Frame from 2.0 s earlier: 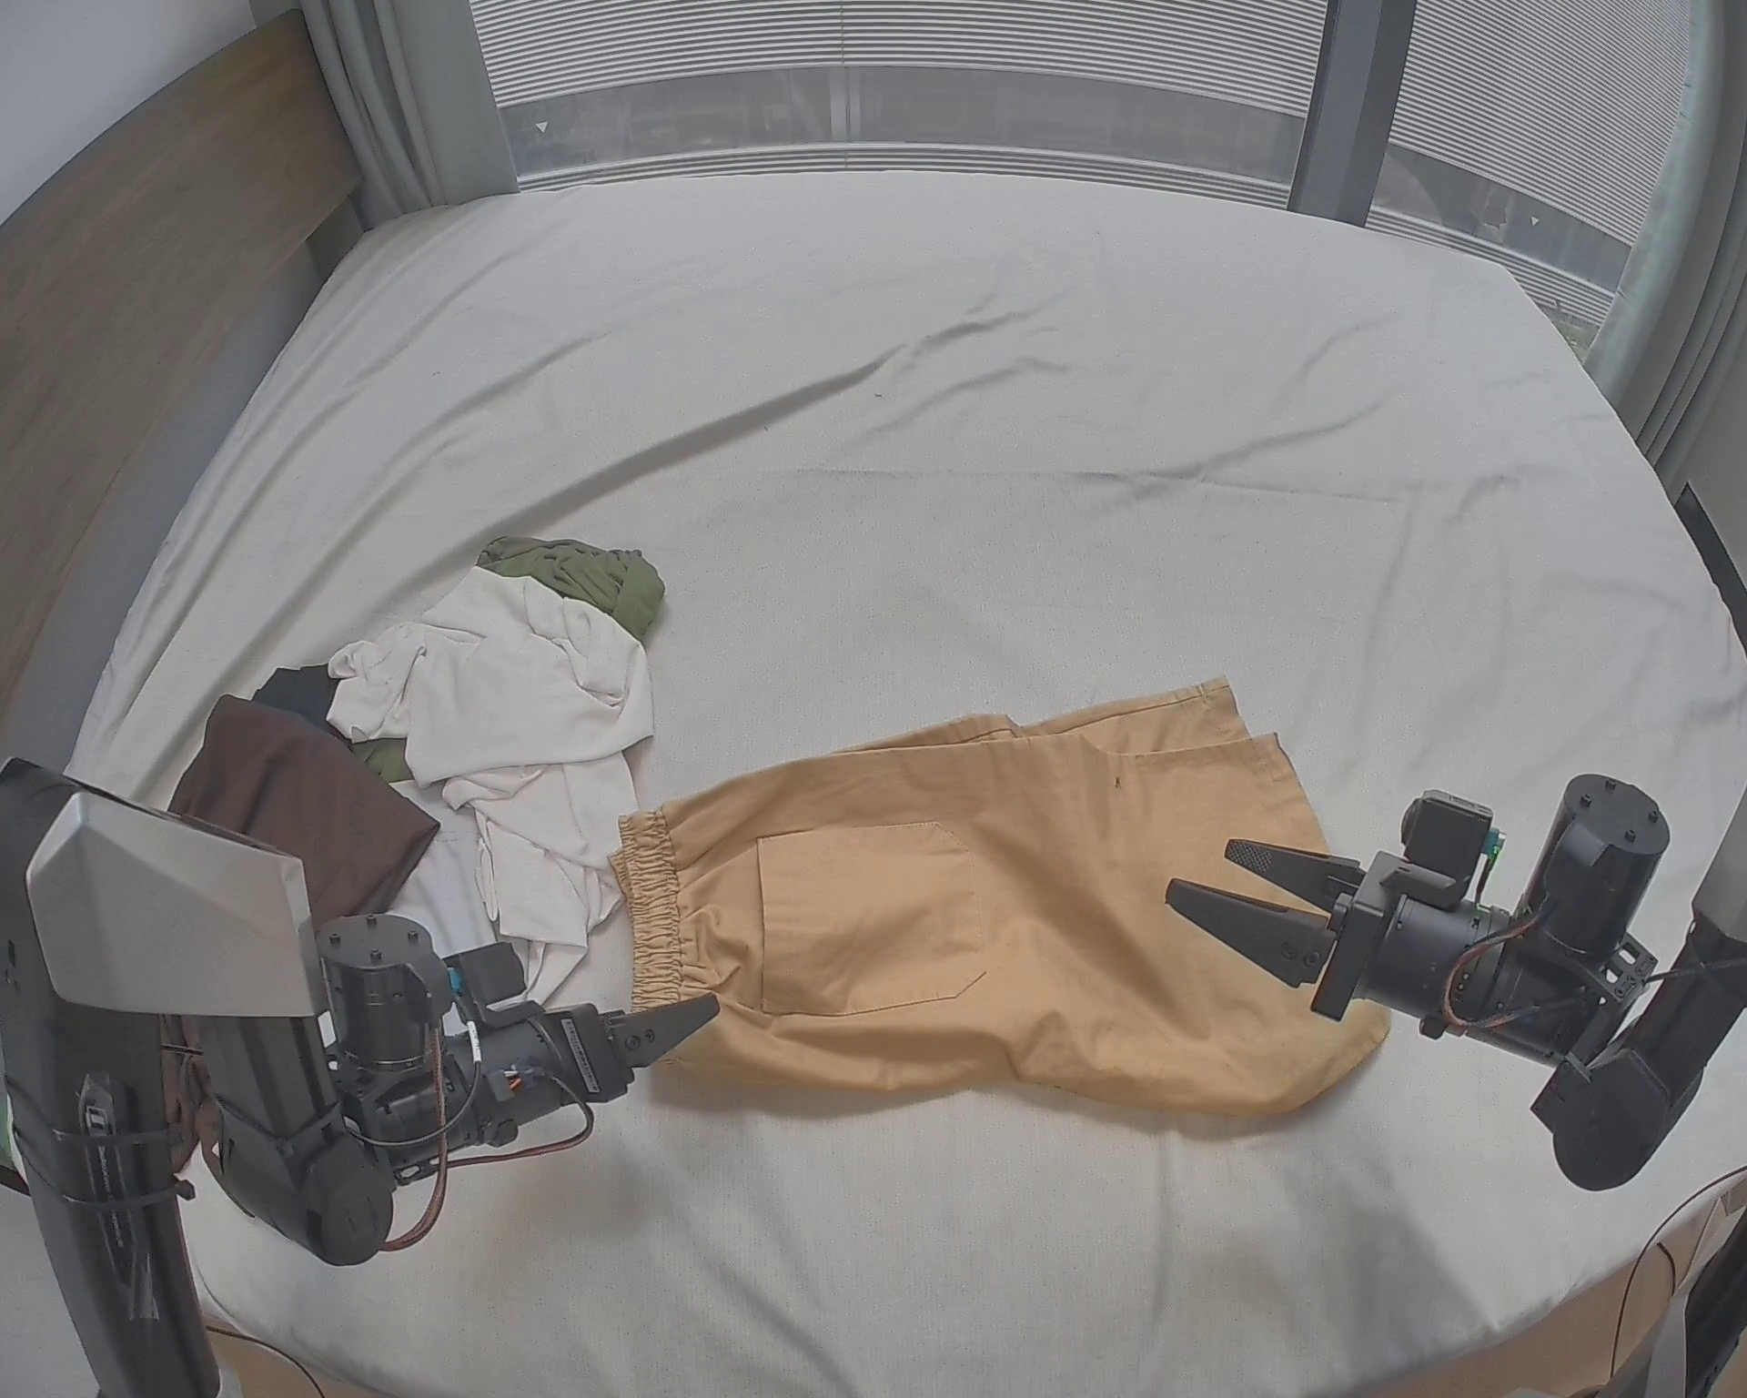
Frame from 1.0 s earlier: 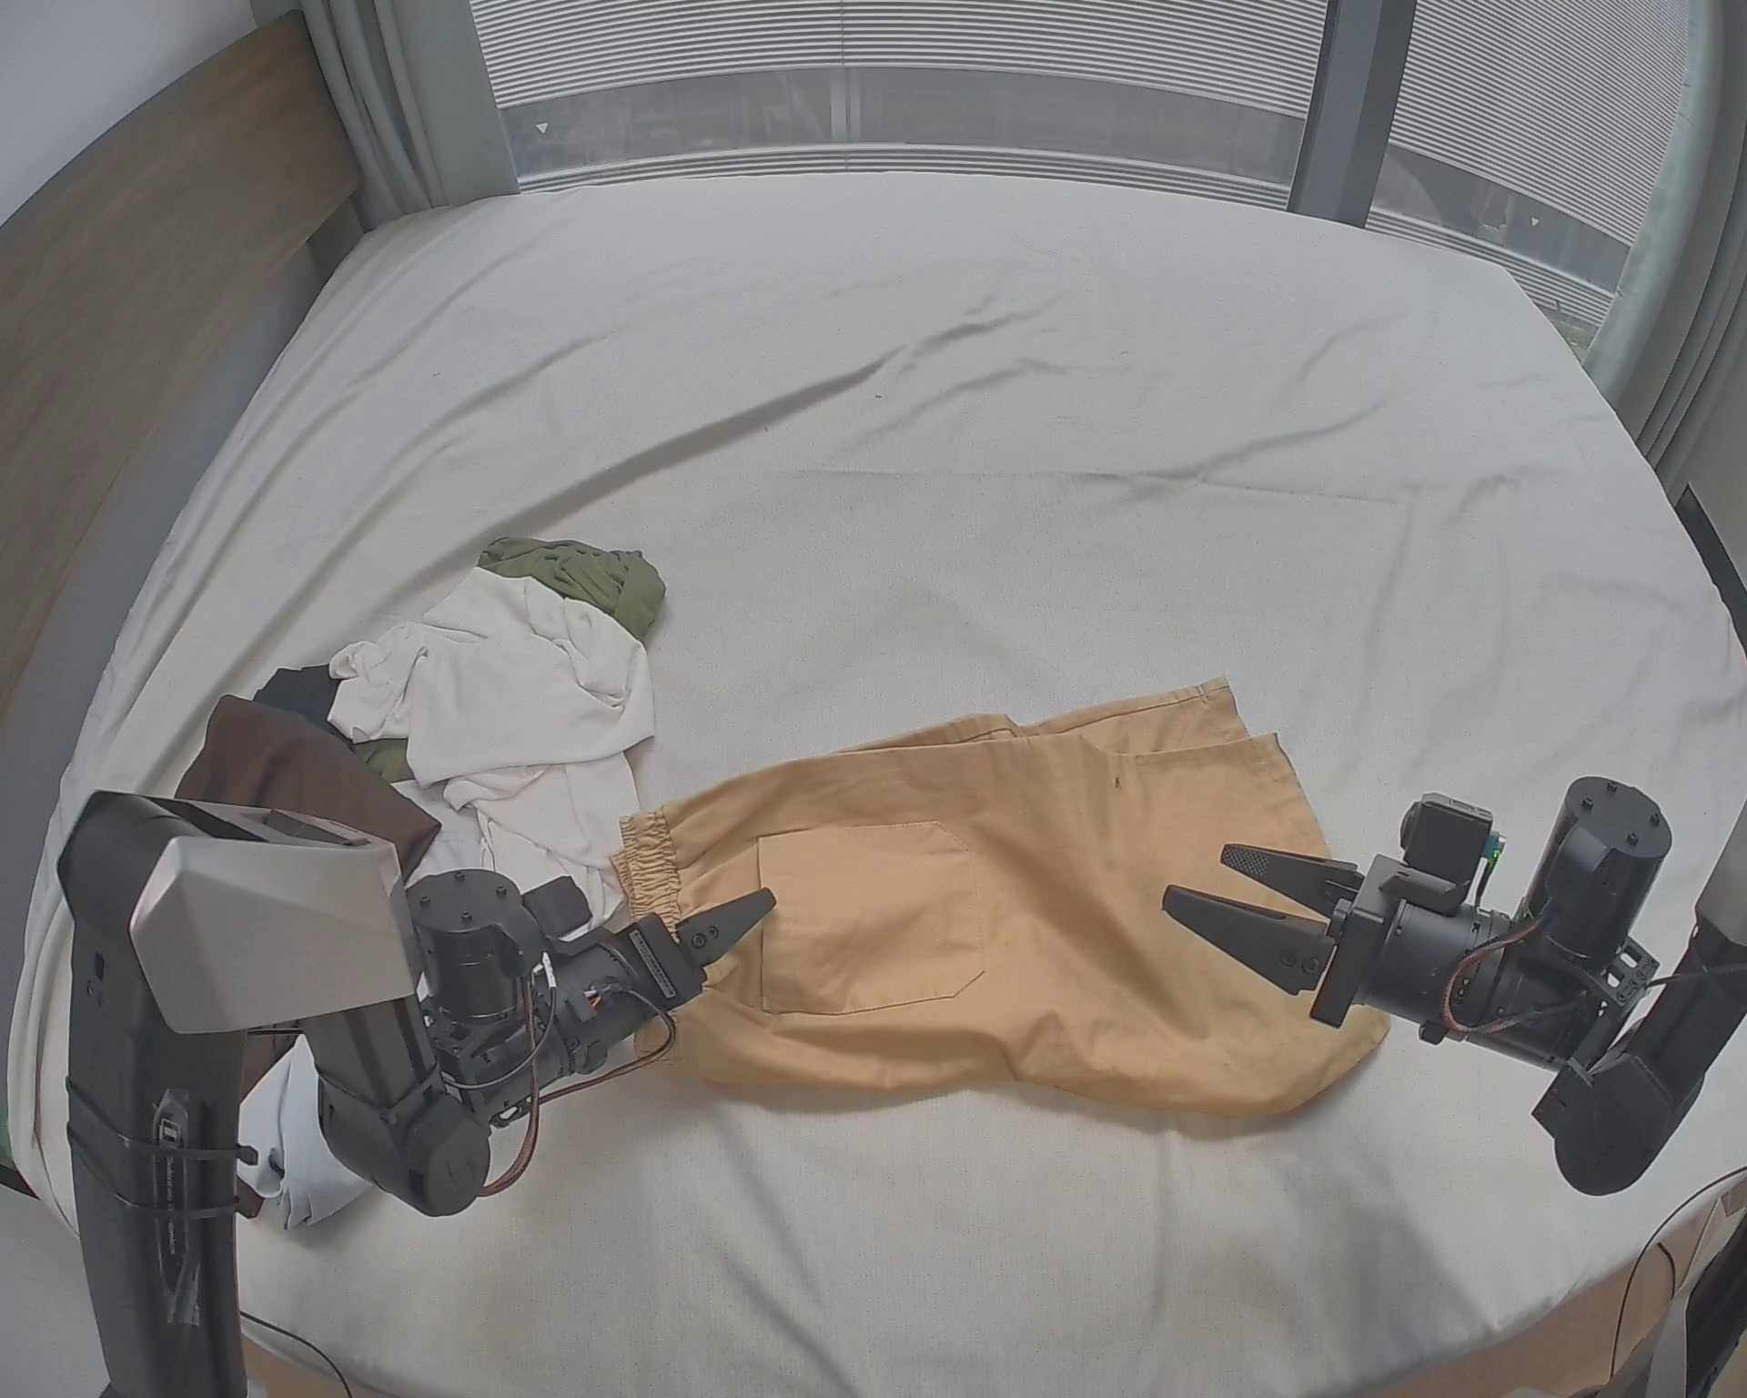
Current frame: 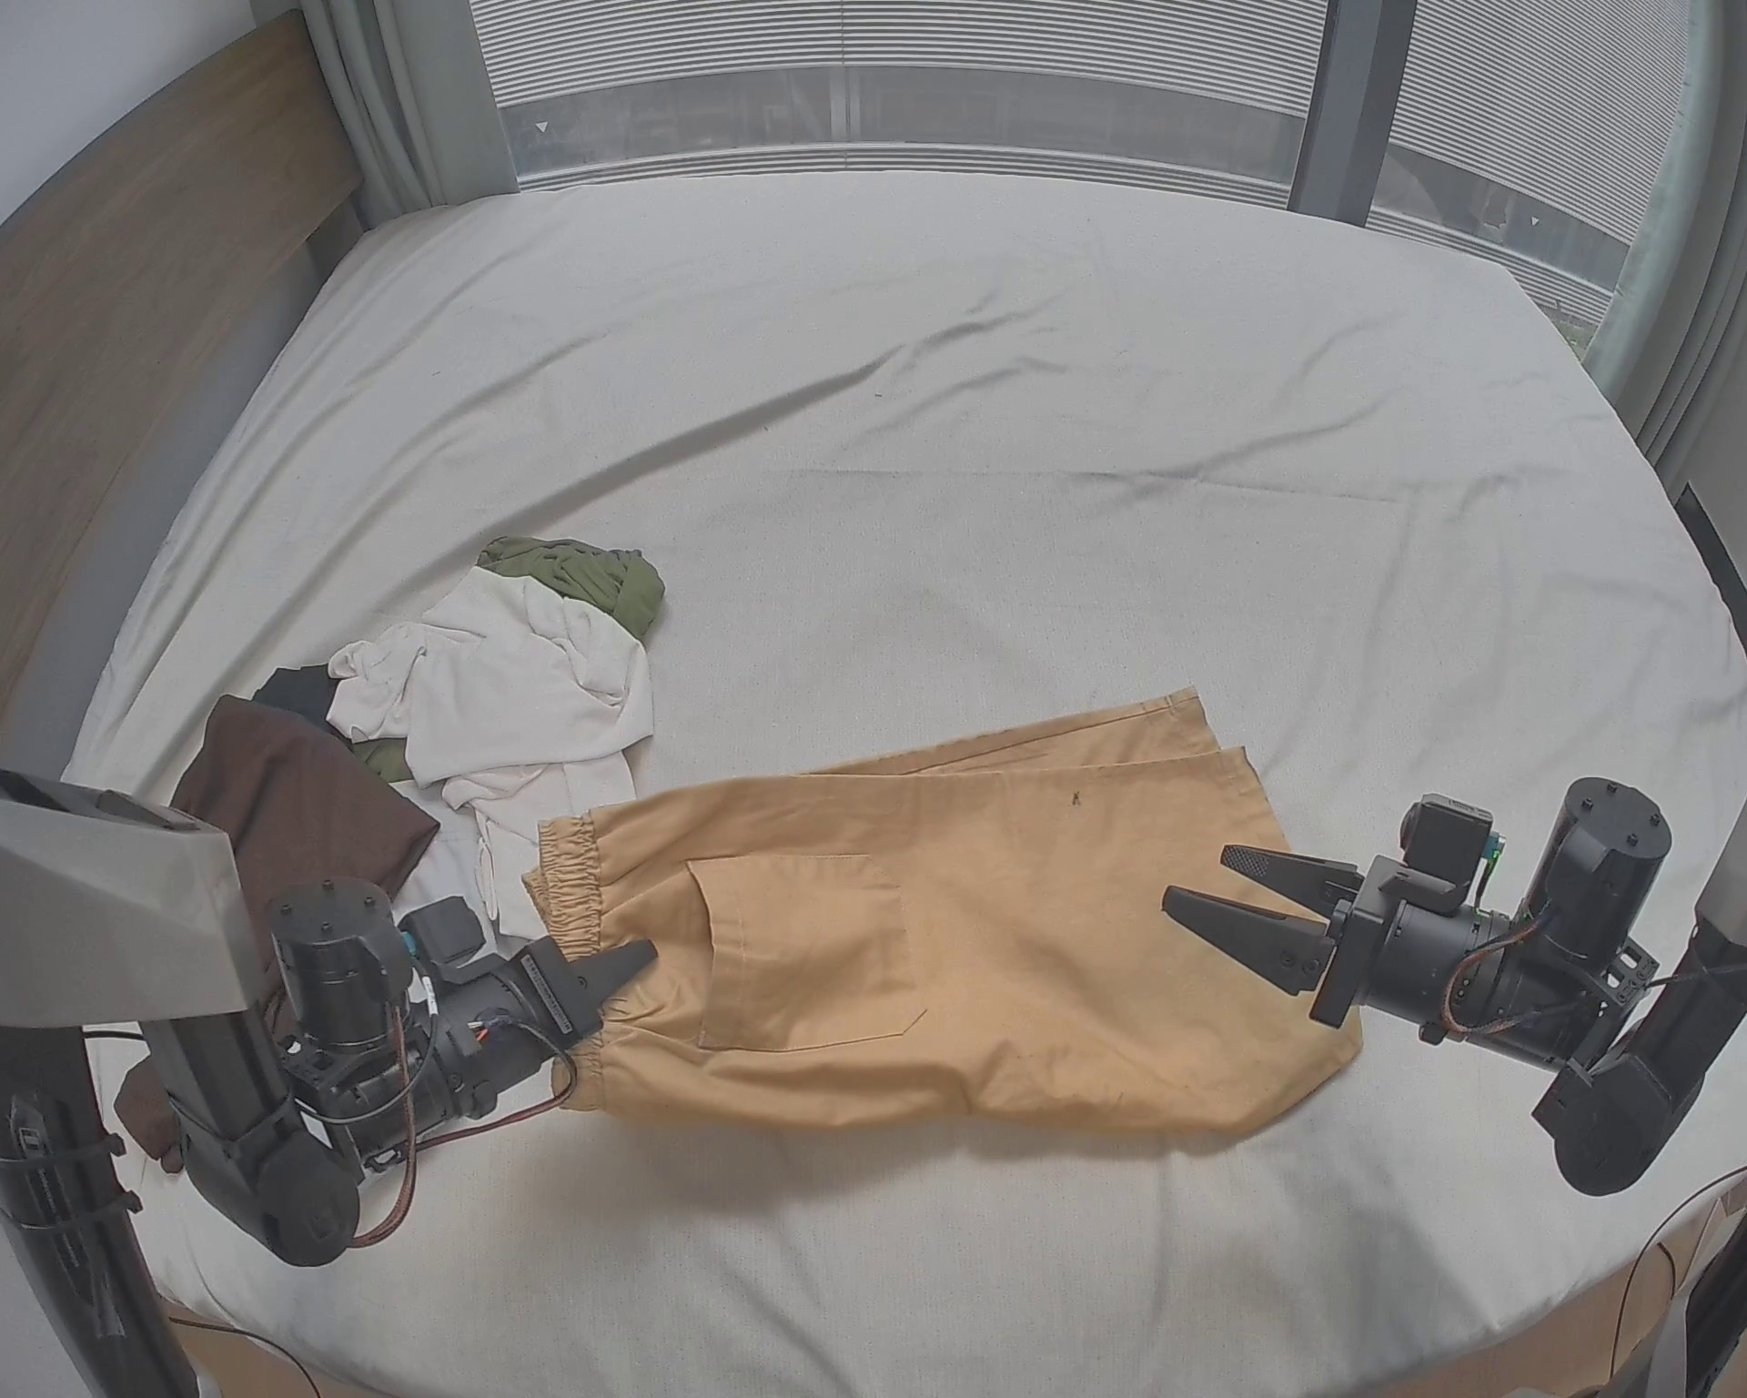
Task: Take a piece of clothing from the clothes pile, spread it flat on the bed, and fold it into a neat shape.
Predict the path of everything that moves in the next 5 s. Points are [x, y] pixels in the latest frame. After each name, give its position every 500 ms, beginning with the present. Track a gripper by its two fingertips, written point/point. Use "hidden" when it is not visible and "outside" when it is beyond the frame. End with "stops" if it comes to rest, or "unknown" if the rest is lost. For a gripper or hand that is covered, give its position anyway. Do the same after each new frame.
tan trousers: [950, 934] [882, 950] [876, 956] [969, 947] [998, 949] [1028, 951] [1051, 953] stops
robot's left gripper: [632, 955]/[643, 948] [548, 947]/[557, 939] [580, 943]/[589, 937] [780, 895]/[792, 892] [923, 858]/[938, 853] [1044, 856]/[1060, 851] [1108, 902]/[1125, 897] [1048, 917]/[1165, 890] [881, 899]/[1004, 880] [610, 837]/[720, 849] [551, 937]/[650, 990]
robot's right gripper: [1172, 892]/[1230, 848] [1171, 895]/[1229, 852] [1171, 895]/[1229, 851] [1173, 889]/[1231, 845] [1192, 840]/[1246, 802] [1224, 777]/[1273, 748] [1239, 752]/[1287, 729] [1238, 756]/[1286, 732] [1225, 787]/[1274, 761] [1197, 841]/[1251, 809] [1219, 965]/[1289, 937]

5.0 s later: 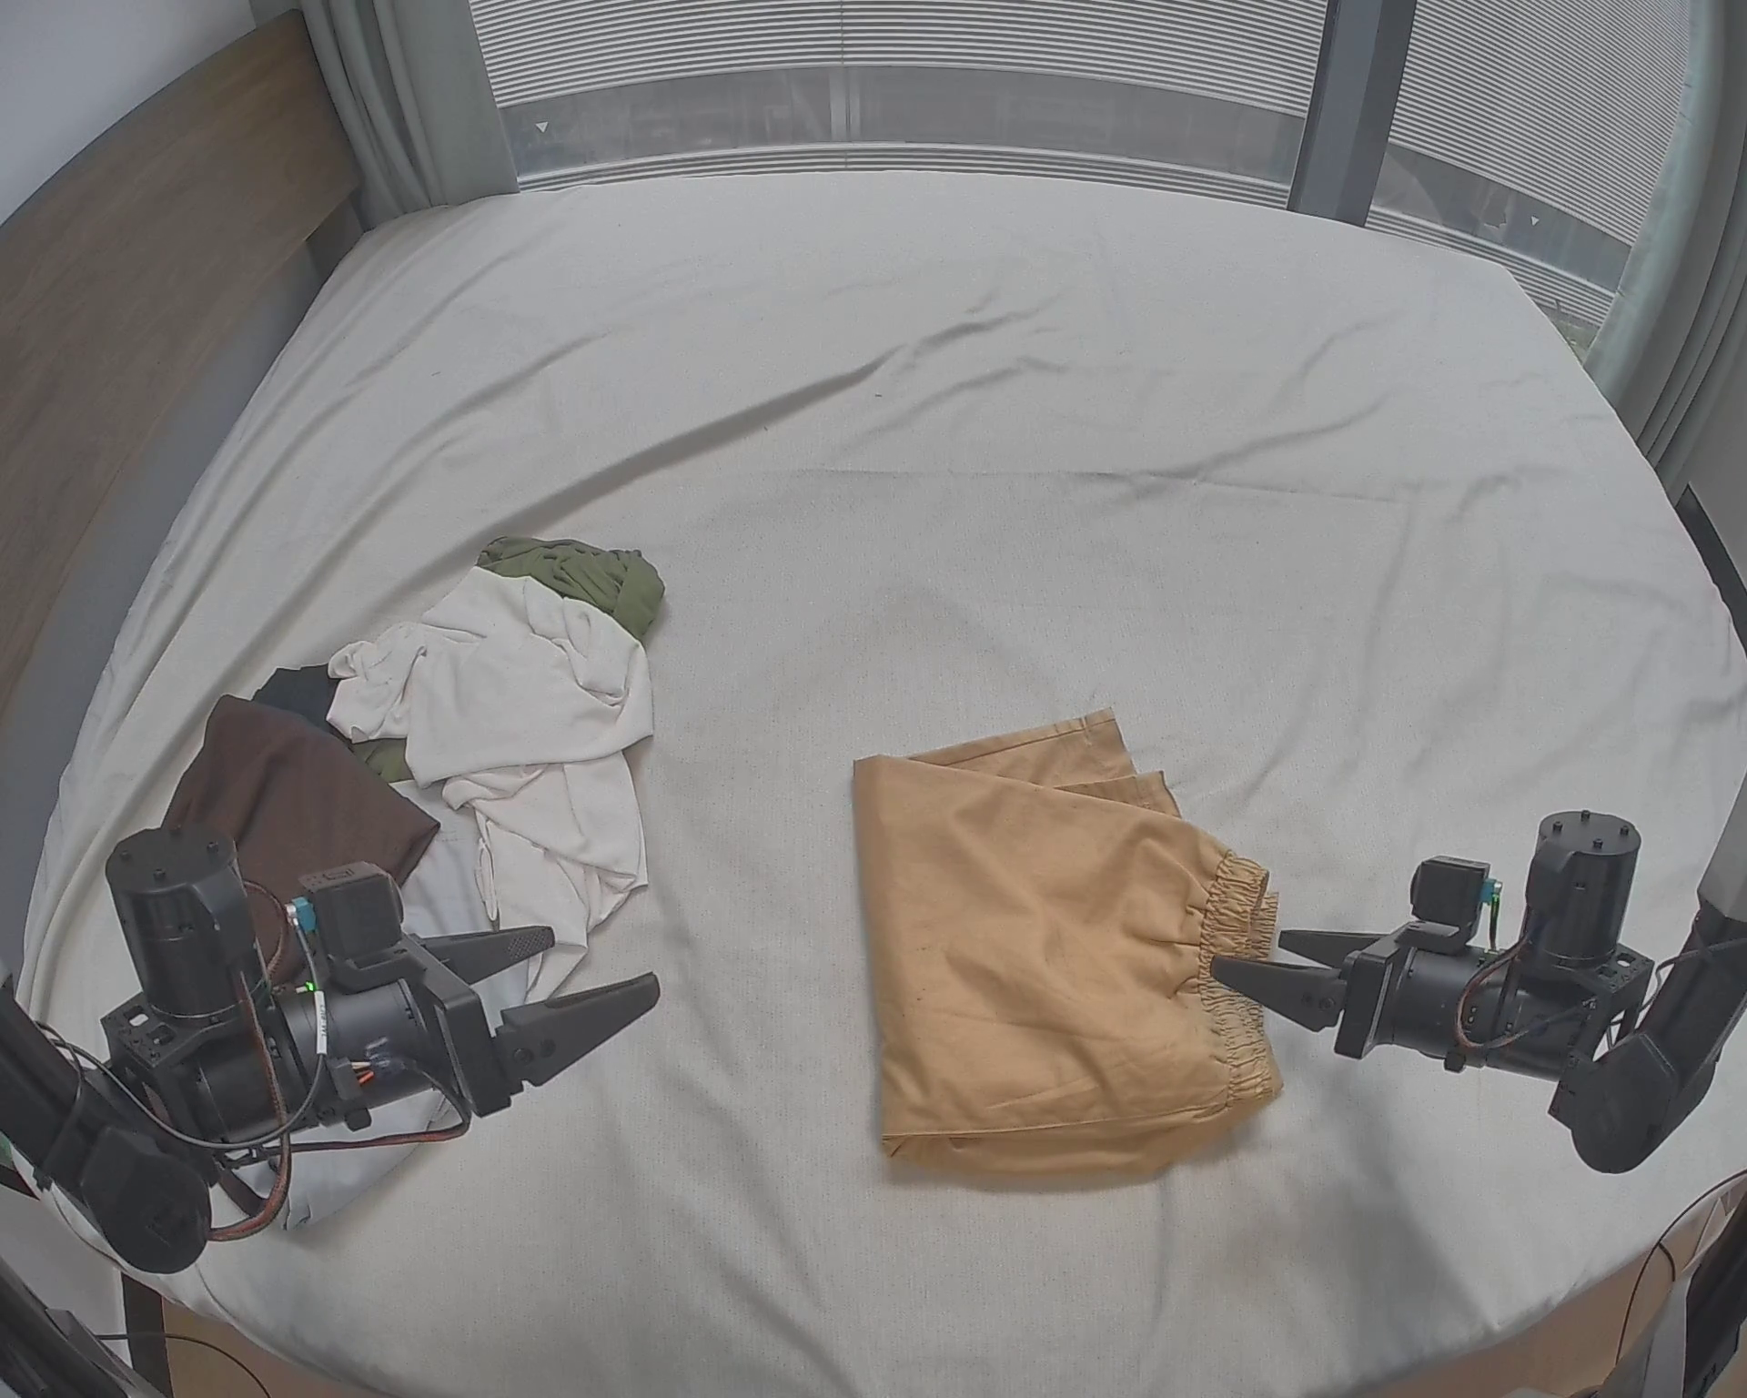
tan trousers: [1054, 956] [1053, 957] [1051, 958] [1044, 957] [1028, 951] [1013, 906] [1014, 808] [1015, 710] [991, 586] [968, 516] [948, 621]
robot's left gripper: [551, 937]/[650, 990] [558, 949]/[658, 1008] [564, 956]/[665, 1016] [569, 962]/[670, 1023] [570, 955]/[670, 1016] [569, 942]/[667, 998] [569, 938]/[668, 992] [565, 927]/[663, 981] [564, 928]/[662, 980] [566, 931]/[663, 980] [571, 952]/[667, 1000]
robot's right gripper: [1219, 965]/[1289, 937] [1204, 1027]/[1278, 1006] [1136, 1024]/[1200, 1029] [1090, 1018]/[1153, 1023] [1107, 1007]/[1119, 1008] [1074, 875]/[1084, 878] [1081, 740]/[1090, 746] [1057, 598]/[1066, 608] [1032, 452]/[1042, 466] [1004, 396]/[1015, 410] [979, 565]/[991, 573]

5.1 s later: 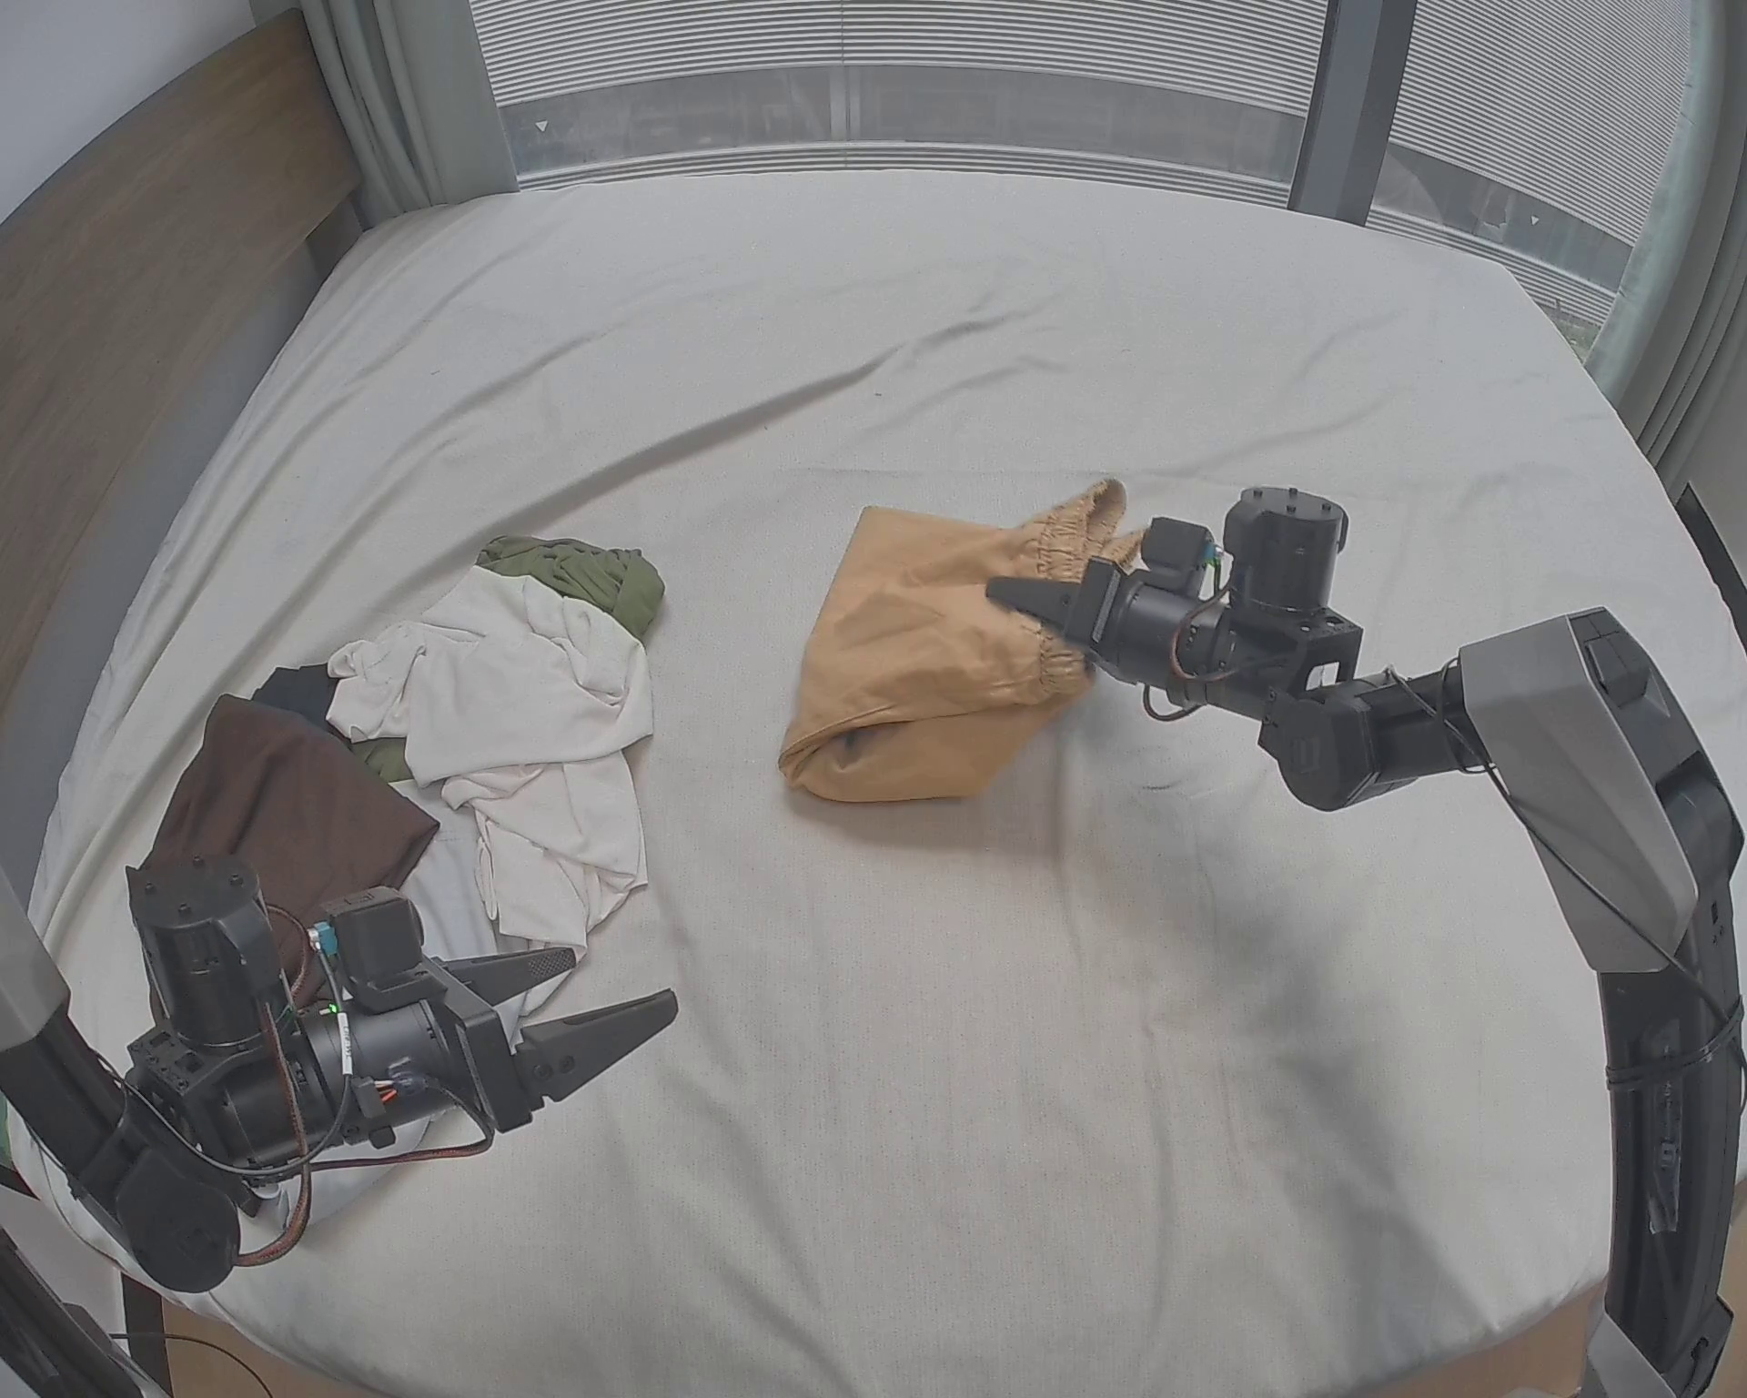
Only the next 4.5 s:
tan trousers: [944, 650] [964, 659] [984, 669] stops
robot's left gripper: [571, 954]/[668, 1002] [580, 959]/[677, 1007] [580, 950]/[676, 996] [584, 936]/[673, 984] [501, 976]/[566, 1072] [279, 1120]/[294, 1278] [170, 1171]/[203, 1326] [178, 1204]/[275, 1326] [74, 1151]/[204, 1240] [81, 1169]/[205, 1244]
robot's right gripper: [1003, 596]/[1015, 604] [1070, 655]/[1081, 662] [1046, 663]/[1108, 695] [1167, 659]/[1231, 691] [1436, 604]/[1459, 621] outside [1723, 1138]/outside [1686, 1112]/outside [1661, 1155]/[1745, 1085] [1692, 1121]/outside

